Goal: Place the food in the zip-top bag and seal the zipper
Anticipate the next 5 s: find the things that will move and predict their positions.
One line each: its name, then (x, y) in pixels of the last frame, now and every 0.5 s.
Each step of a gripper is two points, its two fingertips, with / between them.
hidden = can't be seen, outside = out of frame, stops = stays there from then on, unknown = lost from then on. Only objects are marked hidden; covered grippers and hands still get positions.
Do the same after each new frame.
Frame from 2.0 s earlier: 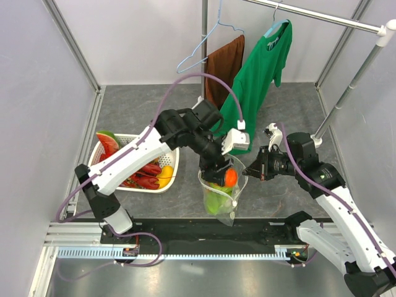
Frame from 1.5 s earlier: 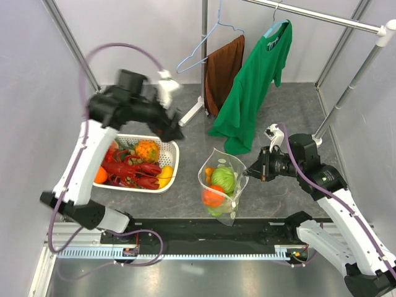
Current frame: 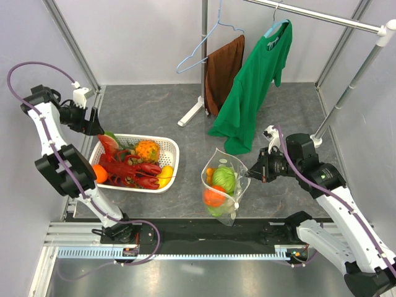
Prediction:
watermelon slice: (109, 144) (109, 145) (111, 145) (108, 134) (146, 128) (199, 144) hidden hidden (226, 187) (222, 176) (213, 180)
small orange pumpkin: (214, 196) (214, 196) (214, 196) (214, 196) (214, 196) (214, 196) (213, 196) (213, 196) (213, 196) (214, 196) (221, 203)
long green vegetable: (215, 207) (215, 207) (215, 207) (215, 207) (215, 207) (215, 207) (215, 207) (215, 207) (215, 207) (215, 207) (226, 211)
round lime-green fruit: (228, 204) (228, 204) (228, 204) (228, 204) (228, 204) (228, 204) (228, 204) (228, 204) (228, 204) (228, 205) (237, 203)
robot's left gripper: (90, 127)/(104, 132) (97, 131)/(108, 136) (109, 141)/(115, 143) (103, 131)/(108, 134) (138, 107)/(142, 114) (215, 157)/(212, 167) (227, 171)/(224, 179) (227, 167)/(222, 187) (216, 165)/(210, 191) (216, 186)/(209, 201) (233, 204)/(233, 204)
robot's right gripper: (246, 174)/(246, 174) (246, 174)/(246, 174) (246, 174)/(246, 174) (246, 174)/(246, 174) (246, 174)/(246, 174) (247, 174)/(247, 174) (247, 173)/(247, 173) (247, 173)/(247, 173) (246, 173)/(246, 173) (242, 170)/(242, 170) (231, 167)/(234, 165)

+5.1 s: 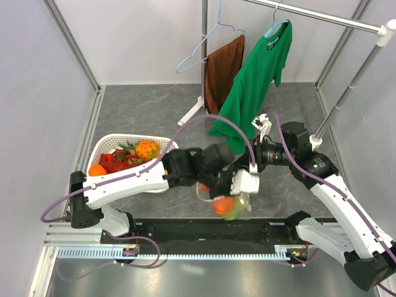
clear zip-top bag: (226, 189) (225, 184) (225, 183) (223, 182) (224, 181) (226, 180) (225, 178) (224, 176) (224, 176) (224, 177) (224, 181)
watermelon slice: (210, 182) (230, 170) (230, 171) (226, 173) (229, 170) (231, 168) (227, 165) (224, 162) stops
small orange pumpkin: (223, 205) (219, 190) (217, 191) (217, 192) (225, 190) (231, 188) (230, 186) stops
green cabbage: hidden (223, 183) (222, 184) (220, 183) (219, 182) (218, 181) stops
long green vegetable: (229, 212) (222, 203) (218, 204) (214, 204) (219, 203) (222, 202) stops
round lime-green fruit: (239, 203) (235, 200) (232, 202) (229, 205) (234, 204) (238, 202) (238, 200) stops
robot's left gripper: (234, 195)/(234, 195) (231, 172)/(231, 172) (223, 179)/(223, 179) (230, 194)/(230, 194) (236, 168)/(236, 168) (237, 164)/(237, 164) (233, 157)/(233, 157) (232, 156)/(232, 156) (232, 157)/(232, 157) (227, 151)/(231, 166) (242, 156)/(237, 176)
robot's right gripper: (229, 168)/(237, 163) (244, 172)/(258, 157) (245, 168)/(253, 162) (233, 164)/(237, 160) (236, 144)/(244, 138) (256, 165)/(270, 148) (242, 172)/(252, 161) (239, 164)/(245, 158) (238, 160)/(239, 159) (240, 163)/(240, 163) (243, 165)/(243, 165)

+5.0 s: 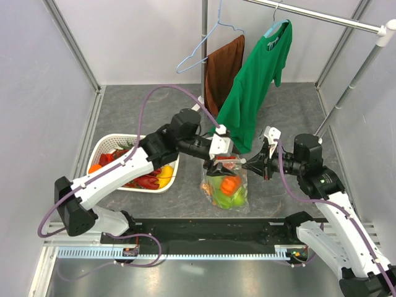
clear zip-top bag: (224, 181) (224, 182) (225, 183) (225, 184) (224, 183) (223, 177) (219, 174) (218, 174) (219, 173) (220, 154) (218, 176)
watermelon slice: (223, 162) hidden hidden (222, 165) (214, 166) (209, 163) (205, 160) (205, 161) (206, 161) (203, 156) (204, 186)
small orange pumpkin: (230, 184) (231, 186) (231, 187) (231, 187) (231, 185) (232, 182) (229, 178) (229, 177) (230, 175) (232, 159) (230, 183)
green cabbage: (217, 179) (218, 180) (218, 180) (217, 180) (215, 181) (214, 178) (211, 175) (210, 175) (211, 174) hidden (207, 177)
long green vegetable: (223, 199) (223, 200) (223, 200) (223, 200) (223, 200) (224, 195) (222, 193) (222, 192) (223, 190) hidden (223, 170)
round lime-green fruit: (238, 199) (239, 200) (239, 200) (239, 200) (240, 198) (241, 193) (237, 189) (238, 187) (238, 185) (242, 154) (236, 162)
robot's left gripper: (241, 155)/(236, 175) (248, 163)/(244, 177) (247, 170)/(246, 173) (242, 169)/(242, 169) (219, 160)/(219, 160) (195, 149)/(195, 149) (181, 143)/(182, 152) (211, 144)/(209, 162) (220, 158)/(220, 158) (225, 141)/(225, 141) (221, 193)/(221, 203)
robot's right gripper: (242, 165)/(242, 165) (244, 169)/(244, 169) (245, 172)/(245, 172) (246, 173)/(246, 173) (248, 174)/(248, 174) (251, 175)/(251, 175) (252, 175)/(252, 175) (250, 174)/(250, 174) (248, 181)/(256, 162) (249, 156)/(266, 143) (253, 157)/(270, 146)

